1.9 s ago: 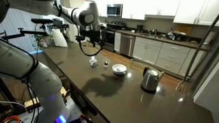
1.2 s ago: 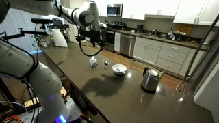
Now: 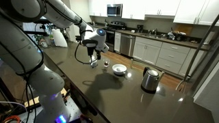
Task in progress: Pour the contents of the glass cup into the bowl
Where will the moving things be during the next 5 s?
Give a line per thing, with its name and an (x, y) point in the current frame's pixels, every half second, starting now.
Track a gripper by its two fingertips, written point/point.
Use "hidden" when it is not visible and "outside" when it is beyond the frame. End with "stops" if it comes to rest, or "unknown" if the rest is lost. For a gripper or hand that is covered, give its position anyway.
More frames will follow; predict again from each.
gripper: (98, 59)/(97, 52) (97, 60)/(96, 52) (99, 59)/(101, 52) (98, 59)/(103, 54) (99, 63)/(104, 58) (98, 64)/(104, 60) (98, 61)/(104, 58) (96, 57)/(103, 54) (100, 57)/(107, 56) (101, 56)/(109, 57) (99, 58)/(106, 59)

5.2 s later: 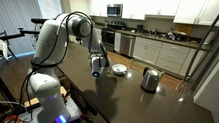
gripper: (99, 59)/(106, 59) (101, 59)/(107, 59) (102, 60)/(109, 60) (103, 61)/(109, 61) (103, 61)/(110, 61) stops

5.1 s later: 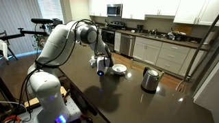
clear glass cup: hidden hidden hidden hidden hidden (109, 57) (110, 58) (113, 59) (115, 60) (117, 61) (118, 62)
small brown food pieces: hidden hidden hidden hidden hidden (109, 60) (111, 60) (113, 62) (115, 63) (117, 63) (119, 64)
gripper: (104, 60)/(110, 61) (104, 60)/(109, 60) (104, 58)/(110, 58) (105, 56)/(110, 56) (105, 55)/(111, 55) (106, 55)/(112, 55) (107, 57)/(113, 56) (110, 58)/(116, 57) (112, 60)/(118, 59) (113, 61)/(119, 59) (115, 62)/(121, 60)

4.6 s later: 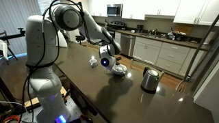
clear glass cup: (117, 61) (119, 62) (119, 62) (119, 62) (120, 62) (121, 62) (122, 61) (124, 61) (122, 61) (121, 62) (121, 63)
small brown food pieces: (117, 64) (119, 65) (119, 65) (120, 65) (121, 64) (122, 64) (123, 64) (124, 64) (123, 64) (121, 64) (121, 64)
gripper: (113, 61)/(119, 59) (115, 63)/(121, 61) (115, 63)/(121, 61) (116, 63)/(122, 60) (117, 63)/(122, 60) (118, 64)/(123, 60) (122, 64)/(126, 59) (122, 64)/(126, 59) (120, 65)/(123, 60) (118, 66)/(121, 60) (118, 66)/(121, 60)

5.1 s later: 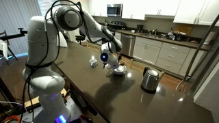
small brown food pieces: (121, 64) (122, 64) (123, 63) (123, 63) (124, 63) (123, 63) (123, 64) (122, 66) (120, 68) (119, 69) (119, 70)
gripper: (119, 66)/(121, 59) (119, 65)/(122, 59) (119, 66)/(121, 60) (122, 66)/(123, 59) (122, 65)/(123, 58) (122, 66)/(122, 59) (122, 67)/(122, 60) (122, 66)/(122, 60) stops

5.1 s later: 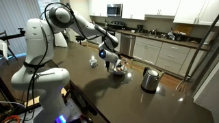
clear glass cup: (123, 61) (122, 63) (122, 63) (122, 61) (123, 59) (122, 63) (121, 63) (121, 62) (119, 60) (115, 59) (113, 57)
gripper: (122, 65)/(122, 59) (121, 66)/(121, 60) (121, 67)/(121, 61) (121, 65)/(120, 59) (121, 63)/(120, 57) (121, 67)/(121, 60) (121, 69)/(121, 62) (120, 67)/(120, 60) (118, 64)/(119, 58) (112, 61)/(113, 55) (110, 60)/(111, 54)

